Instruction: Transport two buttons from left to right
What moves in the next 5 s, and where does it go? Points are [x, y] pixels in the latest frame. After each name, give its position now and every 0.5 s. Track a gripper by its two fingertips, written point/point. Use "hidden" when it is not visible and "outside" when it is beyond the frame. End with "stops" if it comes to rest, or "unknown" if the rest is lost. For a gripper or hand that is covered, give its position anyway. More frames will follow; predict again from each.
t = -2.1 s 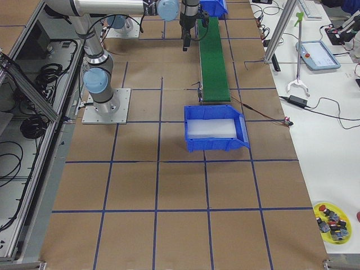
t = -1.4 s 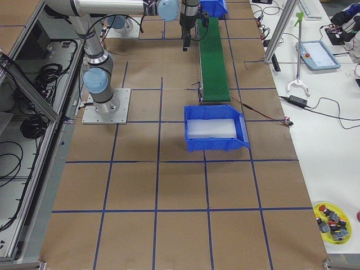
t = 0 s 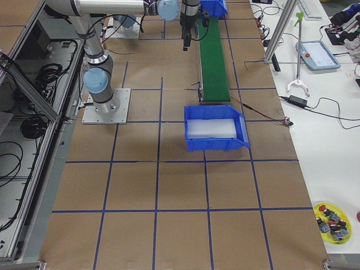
robot's left gripper: outside outside outside outside/[198, 2] [196, 3]/[197, 9] [196, 5]/[197, 10] [196, 6]/[197, 9] outside outside outside [209, 6]/[210, 9]

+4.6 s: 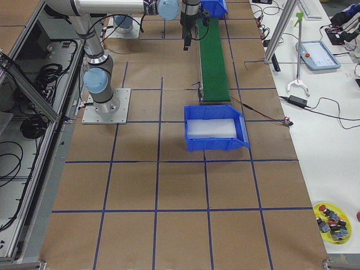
yellow-capped push button: hidden hidden hidden [208, 24] [208, 26] [208, 28] [208, 30] [208, 32] [208, 34] [209, 36] [209, 38]
robot's left gripper: outside [209, 9]/[210, 12] [206, 21]/[208, 24] [206, 20]/[208, 25] [208, 12]/[211, 18] outside/[212, 6] outside outside outside outside outside/[210, 5]

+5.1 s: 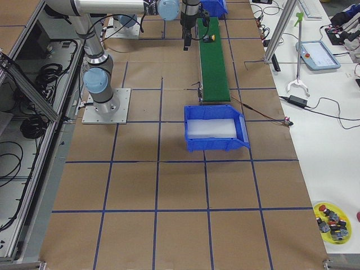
yellow-capped push button: [209, 39] [209, 41] [209, 43] [210, 45] [210, 47] [210, 49] [211, 51] [211, 54] [211, 56] [211, 59] [211, 62]
robot's left gripper: [209, 1]/[210, 7] [208, 4]/[209, 10] [209, 6]/[209, 9] [210, 1]/[210, 4] outside outside outside outside [208, 7]/[209, 10] [207, 16]/[208, 19] [207, 18]/[207, 21]
robot's right gripper: [184, 39]/[185, 50] [185, 39]/[186, 50] [185, 39]/[187, 50] [191, 39]/[192, 50] [197, 43]/[199, 54] [202, 43]/[204, 55] [203, 45]/[205, 56] [206, 48]/[208, 59] [211, 50]/[213, 61] stops

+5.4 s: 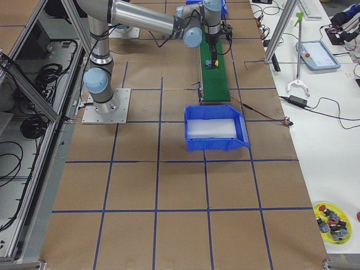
yellow-capped push button: [211, 64] [212, 67] [212, 70] [213, 72] [218, 74] [223, 75] [225, 83] [220, 106] [213, 116] [205, 126] [203, 128]
robot's left gripper: [208, 14]/[209, 20] [208, 5]/[209, 12] outside/[199, 2] outside outside stops
robot's right gripper: [211, 51]/[213, 62] [212, 56]/[214, 67] [214, 62]/[216, 73] [212, 66]/[214, 76] [211, 72]/[212, 79] [217, 70]/[218, 75] [225, 83]/[227, 89] [218, 106]/[220, 113] [207, 120]/[210, 126] [202, 125]/[204, 131] [200, 127]/[203, 133]

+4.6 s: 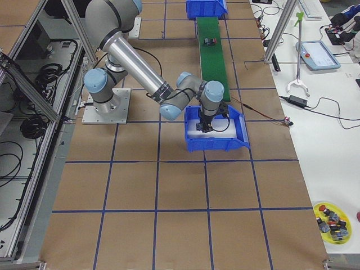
red-capped push button: [210, 42] [210, 44] [211, 46] [211, 48] hidden hidden [212, 55] [212, 57] [213, 60] [213, 62] [213, 64]
robot's right gripper: [201, 125]/[204, 131] [200, 127]/[203, 133] [200, 122]/[204, 136] [205, 114]/[208, 129] [222, 88]/[225, 103] [226, 56]/[229, 68] [220, 41]/[222, 52] [215, 41]/[217, 52] [211, 45]/[212, 55] [211, 47]/[212, 58] [208, 51]/[209, 62]

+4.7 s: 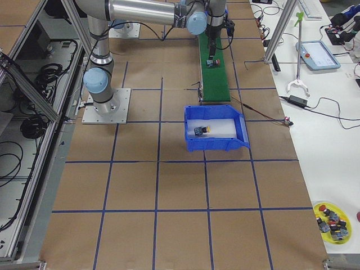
red-capped push button: [213, 63] [213, 65] [213, 68] [213, 70] [214, 72] [214, 71] [216, 71] [222, 80] [224, 97] [224, 110] [222, 119]
robot's right gripper: [209, 49]/[210, 59] [210, 53]/[211, 63] [214, 55]/[215, 66] [211, 64]/[213, 74] [211, 68]/[213, 78] [211, 71]/[212, 76] [214, 67]/[214, 73] [222, 79]/[222, 85] [224, 96]/[226, 103] [221, 111]/[223, 118] [221, 122]/[222, 129]

